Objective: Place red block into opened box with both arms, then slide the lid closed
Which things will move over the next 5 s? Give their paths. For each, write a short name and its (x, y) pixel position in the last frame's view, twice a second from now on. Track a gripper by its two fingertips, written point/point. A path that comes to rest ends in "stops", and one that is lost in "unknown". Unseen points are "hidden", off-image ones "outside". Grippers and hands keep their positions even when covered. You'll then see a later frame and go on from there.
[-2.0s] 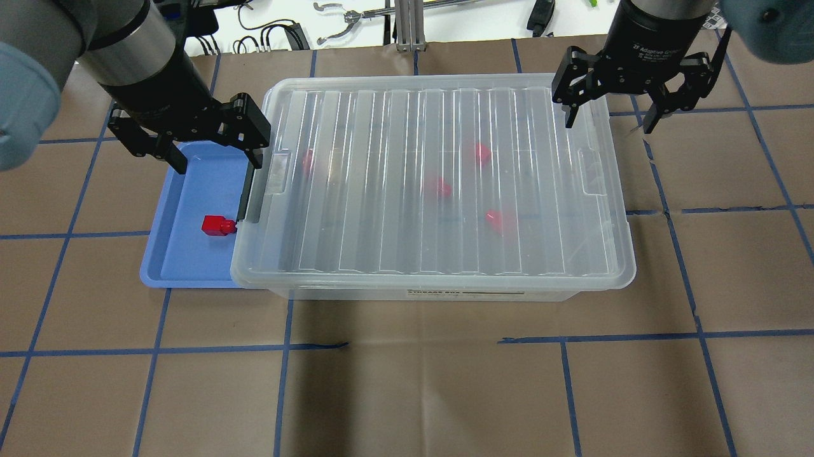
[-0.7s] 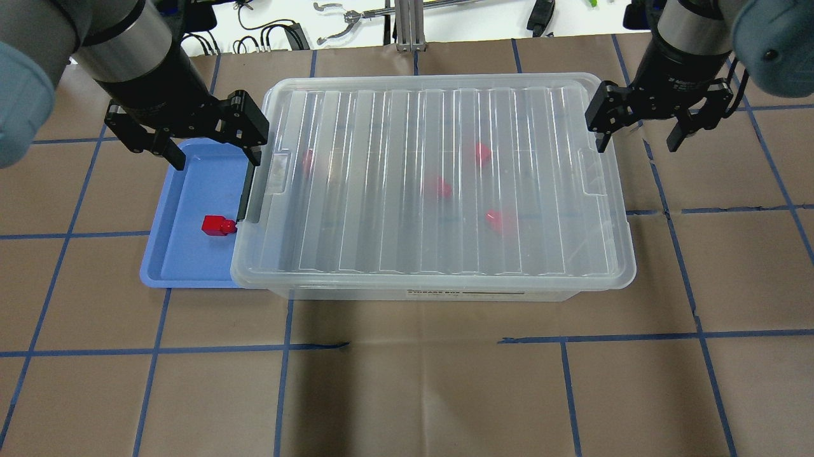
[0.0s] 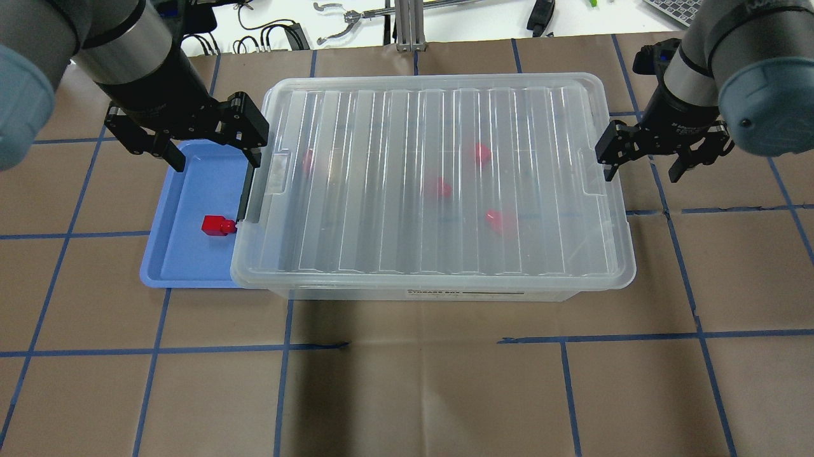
clear plastic lid: (434, 182) (434, 182) (434, 182) (447, 182) (476, 182) (498, 182) (519, 182) (538, 182) (552, 182) (562, 182) (569, 180)
robot's left gripper: (187, 165)/(256, 161) (187, 166)/(256, 161) (187, 166)/(256, 162) (187, 167)/(256, 162) (187, 167)/(256, 163) (187, 167)/(256, 163) (186, 167)/(255, 163) (186, 167)/(255, 165) (172, 156)/(230, 176) (154, 160)/(185, 200) (143, 161)/(148, 211)
robot's right gripper: (610, 175)/(670, 177) (605, 193)/(663, 195) (608, 195)/(665, 196) (623, 195)/(682, 196) (651, 196)/(711, 196) (673, 196)/(733, 197) (695, 194)/(757, 193) (716, 196)/(778, 195) (731, 197)/(794, 197) (745, 197)/(809, 197) (759, 181)/outside

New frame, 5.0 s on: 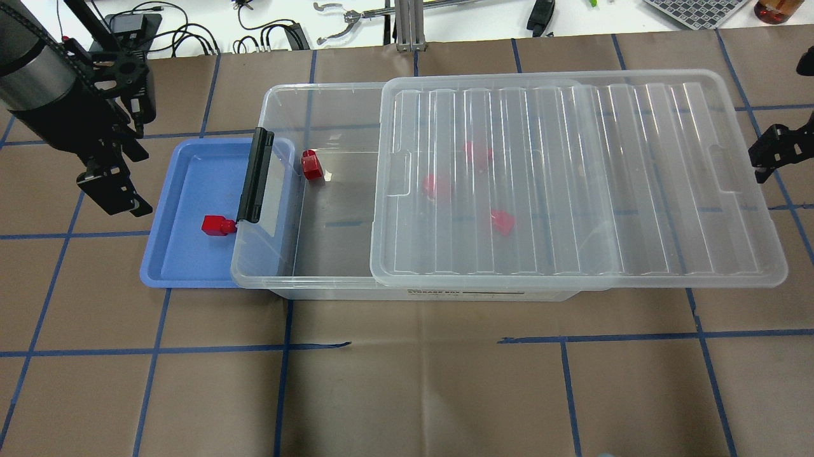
red block: (219, 226) (219, 226) (219, 226) (219, 226) (219, 226) (220, 224) (221, 219) (212, 206) (186, 183) (187, 176) (242, 168)
robot's left gripper: (142, 162)/(146, 211) (120, 162)/(110, 212) (152, 167)/(140, 210) (199, 173)/(185, 211) (218, 186)/(205, 222) (225, 201)/(213, 236) (221, 209)/(216, 225) (204, 189)/(200, 204) (180, 174)/(175, 190) (173, 170)/(169, 188) (228, 160)/(227, 177)
robot's right gripper: (760, 178)/outside (720, 144)/(798, 149) (627, 123)/(705, 140) (581, 130)/(658, 142) (578, 133)/(654, 142) stops

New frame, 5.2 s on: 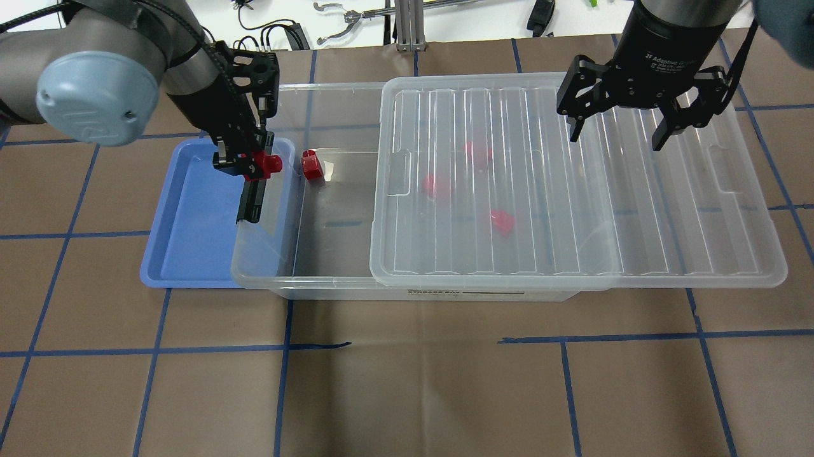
red block: (265, 165) (300, 171) (311, 183) (322, 196) (333, 208) stops
robot's left gripper: (258, 158)/(256, 175) (299, 161)/(298, 178) (316, 181)/(316, 197) (326, 197)/(326, 212) (330, 201)/(330, 216) (330, 189)/(329, 220) (321, 167)/(320, 208) (300, 136)/(299, 179) (270, 124)/(280, 172) (235, 128)/(269, 168) (197, 122)/(259, 138)
robot's right gripper: (577, 136)/(651, 145) (576, 137)/(651, 146) (576, 137)/(651, 146) (579, 136)/(653, 145) (582, 135)/(657, 144) (581, 134)/(656, 144) (584, 134)/(658, 143) (632, 123)/(707, 132) (733, 124)/(809, 130) (803, 147)/outside (800, 183)/outside

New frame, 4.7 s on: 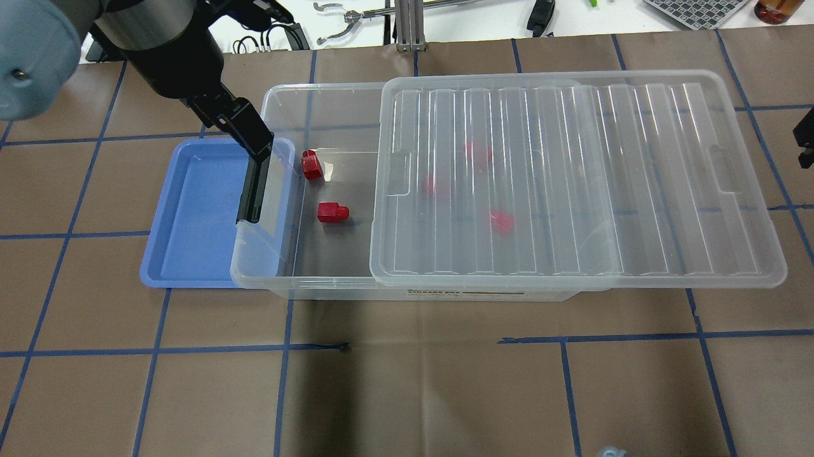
clear plastic lid: (570, 180) (570, 180) (570, 180) (563, 180) (552, 180) (539, 182) (522, 182) (504, 182) (488, 182) (474, 182) (460, 182)
robot's left gripper: (217, 125)/(263, 157) (187, 127)/(253, 132) (178, 142)/(247, 139) (177, 147)/(245, 144) stops
robot's right gripper: (806, 163)/outside (794, 192)/outside (782, 202)/outside (762, 196)/outside (747, 194)/(810, 195) (732, 200)/(794, 201) (716, 200)/(777, 200) (700, 205)/(759, 203) (682, 204)/(739, 202) (667, 210)/(724, 208) (653, 210)/(708, 208)

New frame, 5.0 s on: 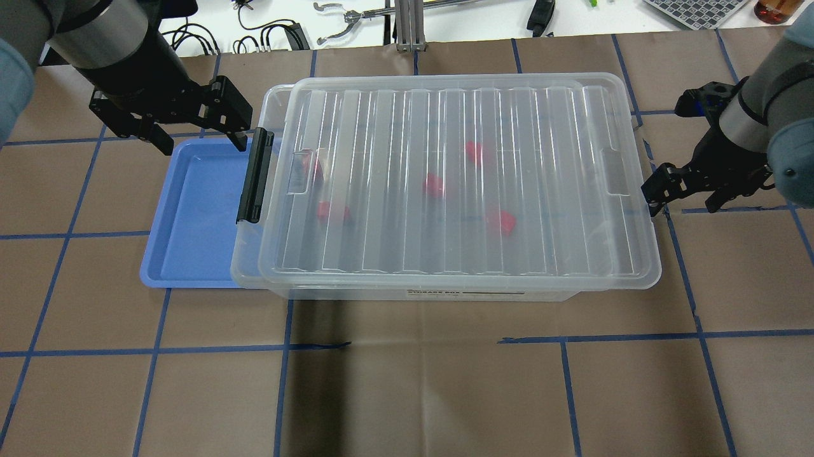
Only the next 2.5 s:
clear plastic lid: (459, 182) (446, 182) stops
robot's right gripper: (651, 210)/(707, 208) (636, 210)/(691, 206) (635, 206)/(690, 201) (653, 160)/(714, 157) (607, 120)/(678, 124) (551, 121)/(624, 125)

